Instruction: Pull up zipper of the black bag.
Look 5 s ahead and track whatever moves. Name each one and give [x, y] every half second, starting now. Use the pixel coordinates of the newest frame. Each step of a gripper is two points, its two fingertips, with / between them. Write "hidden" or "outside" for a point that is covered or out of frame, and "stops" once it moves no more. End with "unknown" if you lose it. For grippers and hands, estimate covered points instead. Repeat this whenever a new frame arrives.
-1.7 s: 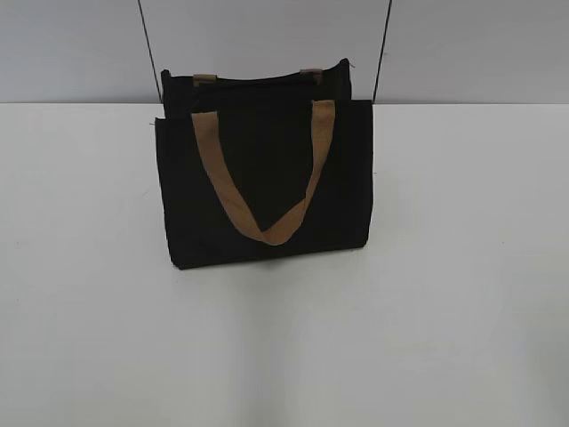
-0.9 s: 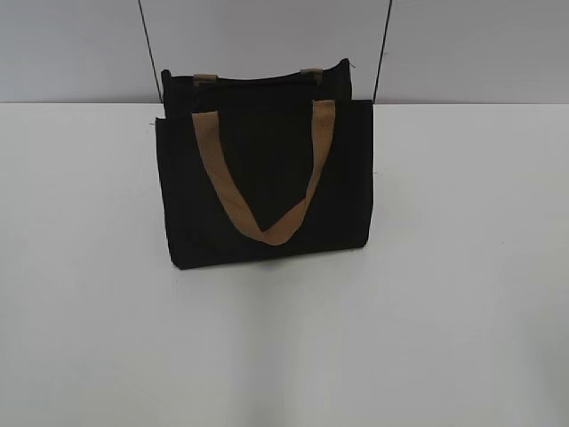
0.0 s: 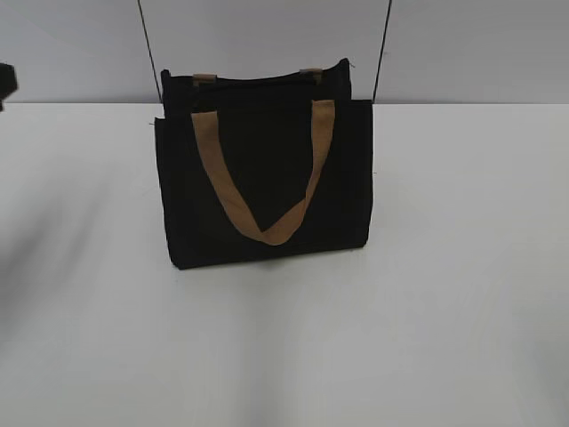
silver zipper pull: hidden hidden hidden hidden hidden hidden hidden [142, 103] [147, 100] [152, 96] [154, 92]
robot's left gripper: outside/[10, 78] [83, 159]/[116, 161] [145, 204]/[170, 214] [163, 179]/[185, 192] [174, 169]/[190, 181] [178, 179]/[191, 191] [178, 181]/[179, 182] [146, 137]/[147, 138] [129, 87]/[130, 88] [136, 83]/[137, 84] [125, 66]/[126, 67]

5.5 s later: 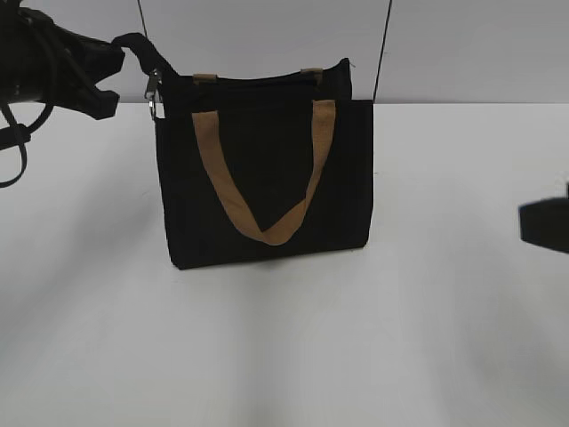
silver zipper pull: [152, 88] [152, 86] [149, 80] [148, 75] [148, 71] [148, 70] [147, 71] [147, 74] [149, 70] [151, 64] [151, 69]
robot's left gripper: [116, 58]/[117, 59] [115, 57]/[117, 58] [113, 54]/[115, 55] [109, 52]/[111, 53] [107, 50]/[109, 51] [107, 50]/[109, 51] [107, 50]/[109, 51] [107, 50]/[109, 51] [107, 51]/[109, 51] [104, 60]/[106, 61] [97, 97]/[99, 98]
robot's right gripper: [528, 235]/[567, 209] [320, 138]/[349, 115] [157, 120]/[187, 98] [130, 121]/[163, 102] [136, 105]/[170, 89] [136, 104]/[160, 94] [139, 102]/[162, 92] [142, 112]/[159, 106] [142, 101]/[159, 96] [146, 93]/[149, 92] [153, 81]/[153, 81]

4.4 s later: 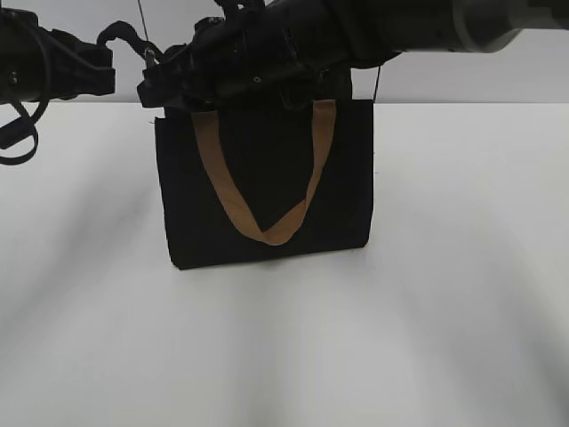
silver zipper pull: [151, 62] [151, 68] [162, 76] [227, 79] [298, 77] [306, 82] [315, 86] [322, 90] stops
robot's left gripper: [105, 59]/[107, 59] [100, 81]/[102, 82] [93, 105]/[95, 106] [79, 131]/[81, 131] [75, 137]/[77, 138] [72, 142]/[74, 142] [67, 144]/[79, 147] [18, 151]/[72, 154] outside outside outside
robot's right gripper: [141, 95]/[155, 91] [148, 73]/[148, 73] [183, 81]/[183, 81] [248, 84]/[248, 84] [319, 70]/[319, 70] [339, 79]/[339, 79] [343, 76]/[351, 74] [338, 76]/[374, 72] [364, 96]/[401, 93] [396, 53]/[438, 47] [462, 180]/[502, 162]

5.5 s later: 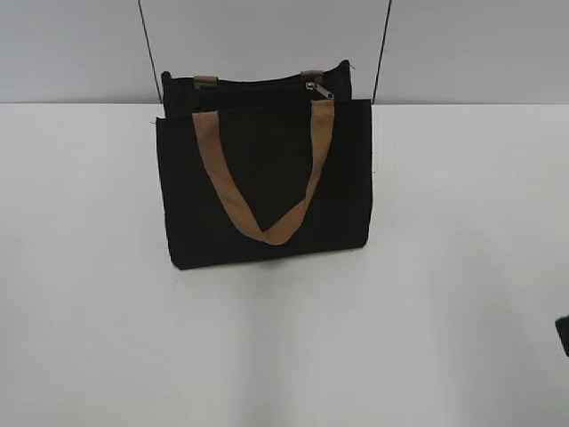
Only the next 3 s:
robot's right gripper: [567, 341]/outside outside outside outside stops

